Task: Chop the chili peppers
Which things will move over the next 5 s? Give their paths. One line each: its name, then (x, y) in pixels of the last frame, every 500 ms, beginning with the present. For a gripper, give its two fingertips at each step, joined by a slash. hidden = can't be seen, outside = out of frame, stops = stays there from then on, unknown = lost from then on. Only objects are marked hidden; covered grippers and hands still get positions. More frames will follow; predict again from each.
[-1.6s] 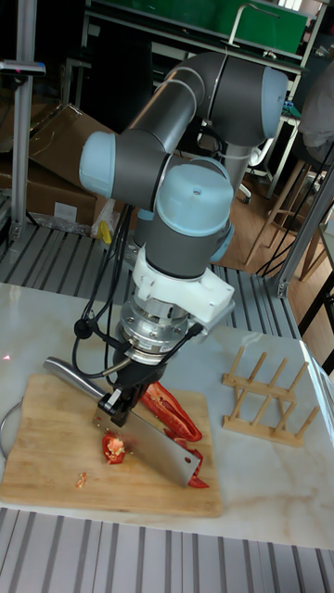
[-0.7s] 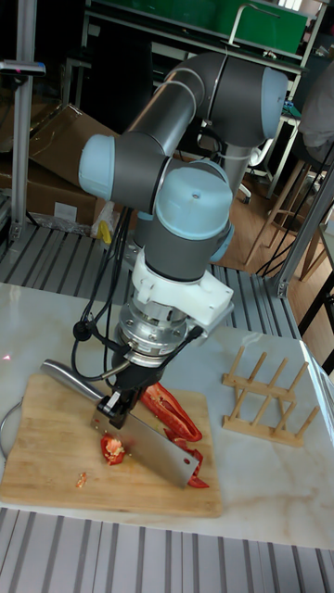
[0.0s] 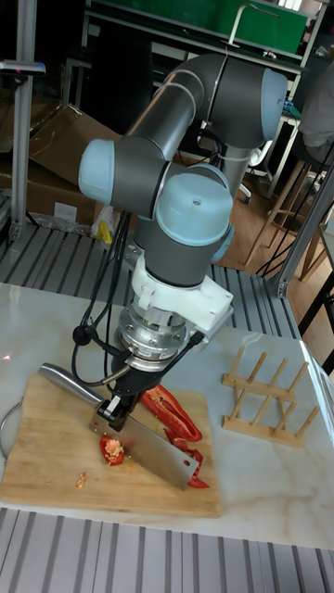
steel cleaver: (129, 435) (129, 436) (128, 437) (128, 438) (129, 438) (132, 441) (135, 444) (138, 447) (139, 448) (141, 448) (147, 443)
seedy red pepper core piece: (112, 450) (112, 451) (113, 451) (113, 452) (114, 451) (115, 453) (117, 458) (119, 462) (119, 461) (119, 463) (118, 465)
black two-finger gripper: (116, 430)/(118, 427) (116, 431)/(118, 428) (115, 432)/(118, 429) (116, 433)/(118, 430) (117, 435)/(119, 431) (119, 437)/(121, 434) (122, 441)/(124, 437) (125, 444)/(127, 441) (125, 445)/(128, 442) (128, 444)/(130, 441) (133, 439)/(136, 436)

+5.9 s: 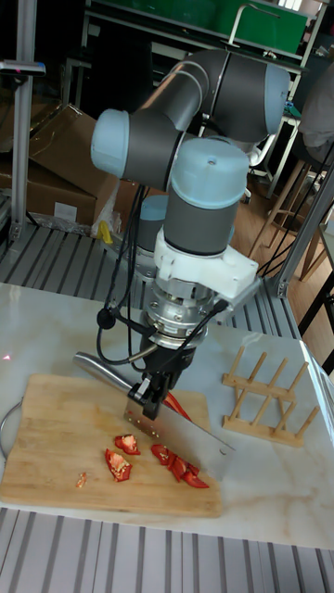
steel cleaver: (163, 424) (165, 437) (168, 451) (164, 461) (153, 464) (137, 457) (128, 452) (136, 453) (140, 455) (145, 456) (148, 460)
seedy red pepper core piece: (118, 465) (118, 465) (118, 465) (116, 466) (111, 465) (101, 463) (95, 461) (94, 460) (101, 461) (107, 462) (111, 462)
black two-finger gripper: (149, 418)/(152, 415) (151, 432)/(154, 429) (154, 445)/(156, 442) (150, 456)/(152, 453) (139, 459)/(142, 456) (124, 453)/(126, 450) (116, 448)/(118, 445) (123, 448)/(125, 445) (127, 449)/(130, 446) (131, 450)/(134, 447) (134, 454)/(137, 451)

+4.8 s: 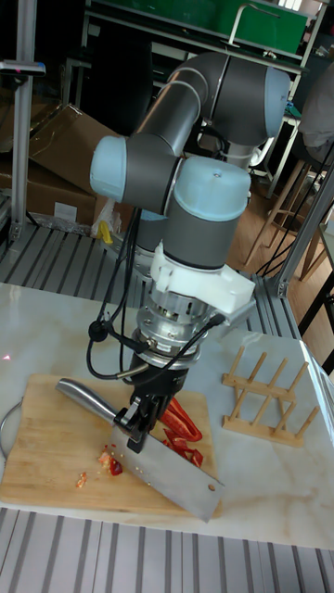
steel cleaver: (148, 457) (148, 465) (148, 472) (163, 466) (170, 462) (169, 460) (165, 461) (161, 464) (158, 467) (155, 469) (146, 475)
seedy red pepper core piece: (111, 462) (111, 461) (110, 460) (118, 458) (122, 458) (123, 460) (121, 462) (118, 464) (114, 467) (111, 468) (101, 473)
black two-finger gripper: (134, 451)/(137, 448) (134, 458)/(137, 455) (134, 464)/(137, 461) (149, 459)/(152, 457) (156, 455)/(159, 453) (155, 454)/(158, 451) (151, 456)/(153, 453) (147, 459)/(150, 456) (144, 463)/(146, 459) (141, 465)/(144, 462) (132, 471)/(135, 468)

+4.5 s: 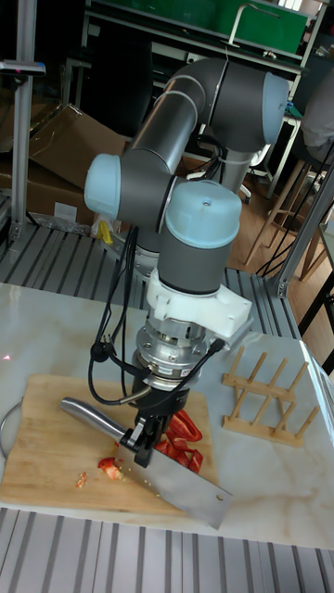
steel cleaver: (155, 469) (146, 475) (143, 477) (155, 473) (165, 471) (170, 470) (175, 469) (173, 475) (172, 482) (179, 480) (168, 466)
seedy red pepper core piece: (111, 468) (101, 473) (98, 475) (111, 471) (121, 468) (127, 467) (134, 465) (132, 471) (131, 476) (139, 474) (129, 455)
small red pepper top piece: (127, 445) hidden hidden hidden (127, 445) (127, 445) (127, 445) (127, 445) (127, 445) (127, 445) (124, 434)
wooden cutting board: (113, 446) (113, 446) (113, 446) (113, 446) (113, 446) (113, 446) (113, 446) (113, 446) (113, 446) (113, 446) (110, 435)
long red pepper half: (168, 411) (168, 411) (168, 411) (168, 411) (168, 411) (168, 411) (168, 411) (168, 411) (168, 411) (168, 411) (165, 401)
pile of red pepper slices: (180, 459) (180, 459) (180, 459) (180, 459) (180, 459) (180, 459) (180, 459) (180, 459) (180, 459) (180, 459) (176, 448)
tiny pepper seed scrap: (81, 480) (81, 480) (81, 480) (81, 480) (81, 480) (81, 480) (81, 480) (81, 480) (81, 480) (81, 480) (79, 468)
black two-finger gripper: (141, 465)/(144, 462) (132, 471)/(135, 468) (129, 473)/(132, 470) (141, 469)/(143, 465) (150, 465)/(152, 462) (155, 464)/(158, 462) (161, 464)/(164, 461) (158, 470)/(162, 467) (156, 476)/(160, 473) (163, 475)/(166, 472) (154, 460)/(157, 457)

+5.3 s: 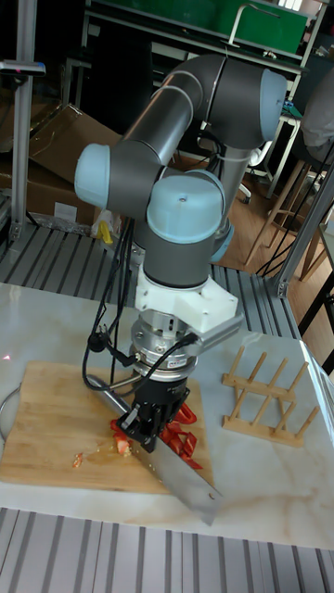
steel cleaver: (162, 457) (171, 470) (171, 473) (158, 464) (145, 455) (145, 455) (154, 461) (164, 468) (161, 462) (155, 452) (153, 442)
seedy red pepper core piece: (123, 443) (129, 459) (129, 464) (117, 450) (106, 436) (108, 436) (119, 443) (129, 451) (129, 445) (126, 435) (126, 425)
small red pepper top piece: (123, 427) (123, 427) (123, 427) hidden hidden hidden hidden (123, 427) (121, 424) (119, 419) (118, 412)
black two-finger gripper: (148, 451)/(151, 448) (156, 463)/(159, 461) (156, 466)/(159, 464) (143, 455)/(147, 453) (131, 444)/(134, 442) (131, 444)/(135, 442) (141, 450)/(145, 448) (150, 457)/(155, 455) (149, 451)/(153, 449) (144, 441)/(148, 440) (142, 432)/(146, 430)

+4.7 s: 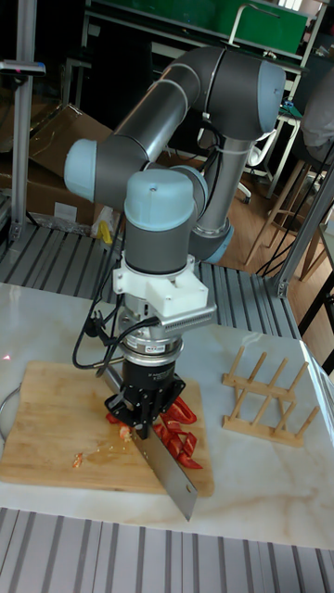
steel cleaver: (153, 449) (152, 438) (156, 431) (161, 425) (166, 418) (164, 418) (163, 415) (165, 411) (173, 407) (181, 404) (187, 403)
seedy red pepper core piece: (125, 431) (127, 421) (131, 414) (136, 408) (141, 402) (139, 403) (140, 401) (142, 398) (151, 395) (159, 392) (165, 390)
small red pepper top piece: (118, 417) (118, 409) stops
black two-finger gripper: (142, 438)/(146, 436) (142, 428)/(147, 426) (147, 421)/(151, 420) (152, 415)/(156, 414) (157, 410)/(161, 408) (154, 409)/(158, 408) (154, 407)/(158, 405) (156, 403)/(160, 402) (164, 400)/(168, 398) (172, 397)/(176, 395) (178, 396)/(182, 394)

